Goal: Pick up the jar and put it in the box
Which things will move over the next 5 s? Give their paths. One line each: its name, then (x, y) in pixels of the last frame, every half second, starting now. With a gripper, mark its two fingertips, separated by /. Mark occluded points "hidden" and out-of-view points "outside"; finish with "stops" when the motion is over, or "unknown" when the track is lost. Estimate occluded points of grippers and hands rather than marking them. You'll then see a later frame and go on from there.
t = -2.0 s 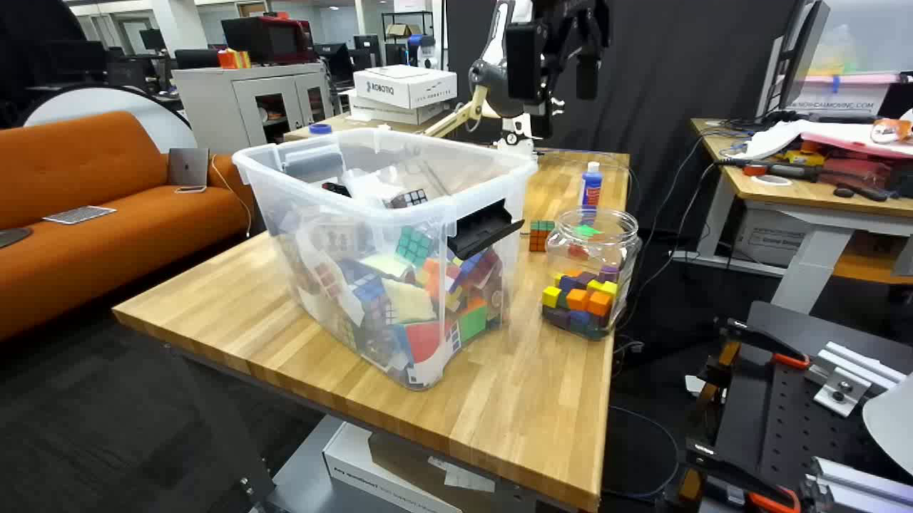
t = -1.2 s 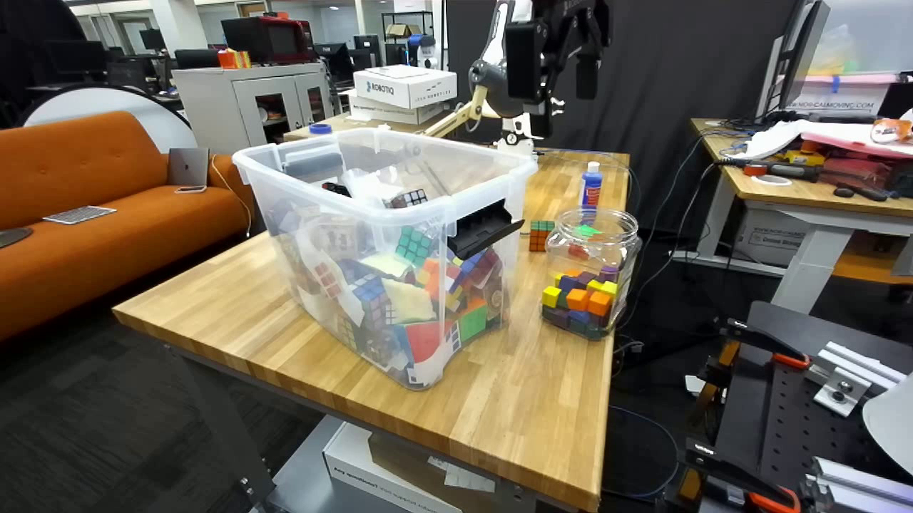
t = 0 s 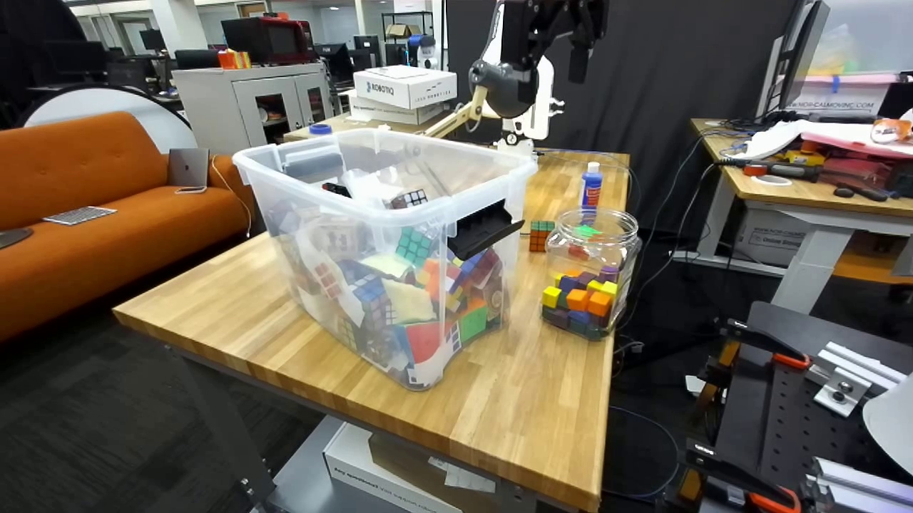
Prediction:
gripper: (572, 81)/(528, 100) (574, 81)/(530, 100) (616, 80)/(572, 94) (616, 83)/(571, 96) (620, 104)/(575, 117) (633, 162)/(585, 170) (633, 175)/(585, 183) (634, 179)/(587, 186) (641, 194)/(593, 200) (629, 220)/(583, 227) (618, 221)/(579, 227)

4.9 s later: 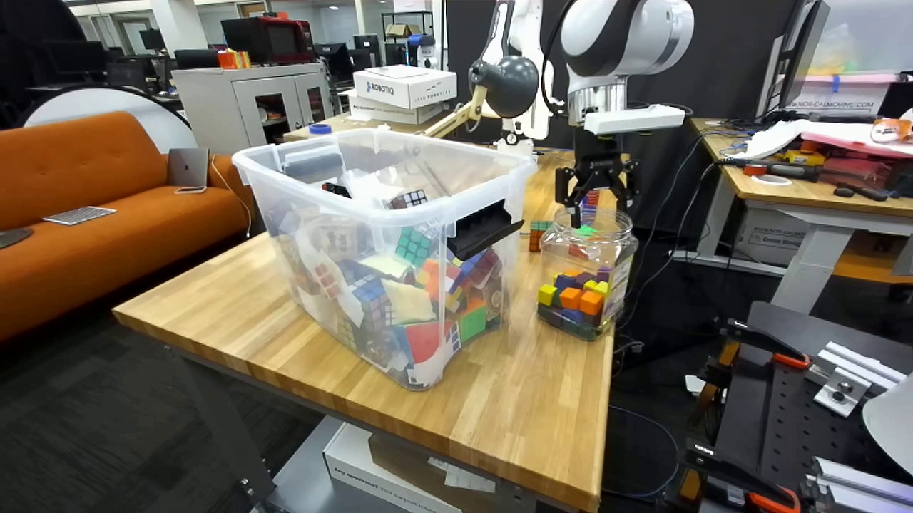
clear jar of colored cubes: (586, 274) (577, 270) (561, 258) (562, 251) (569, 187) (576, 109) (539, 37) (462, 32) (425, 83) (422, 129) (420, 171)
gripper: (620, 221)/(578, 228) (604, 222)/(585, 225) (603, 230)/(597, 231) (603, 224)/(598, 225) (611, 163)/(606, 165) (639, 95)/(632, 96) outside outside (468, 37)/(462, 39) (462, 89)/(458, 92) (459, 122)/(455, 125)

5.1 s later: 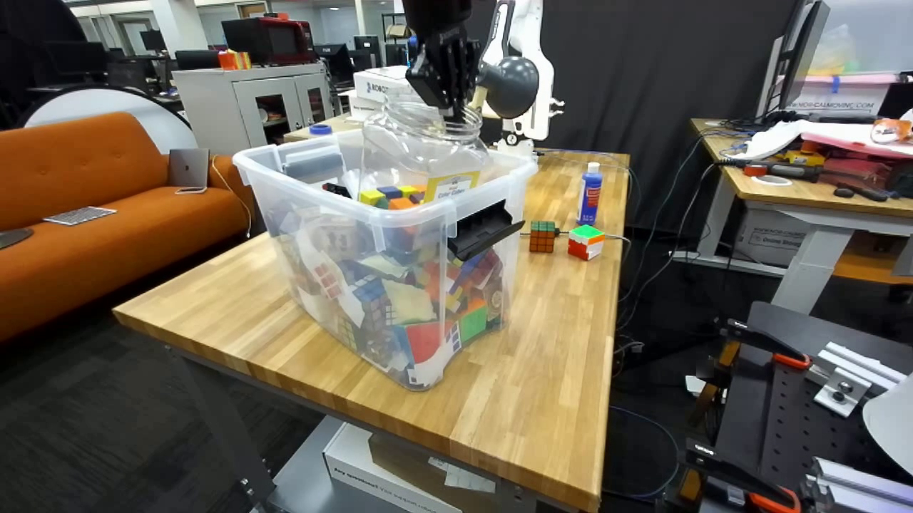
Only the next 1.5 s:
clear jar of colored cubes: (419, 177) (406, 202) (398, 204) (390, 205)
gripper: (457, 127)/(453, 130) (441, 141)/(436, 145) (441, 106)/(416, 123) (529, 34)/(482, 47)

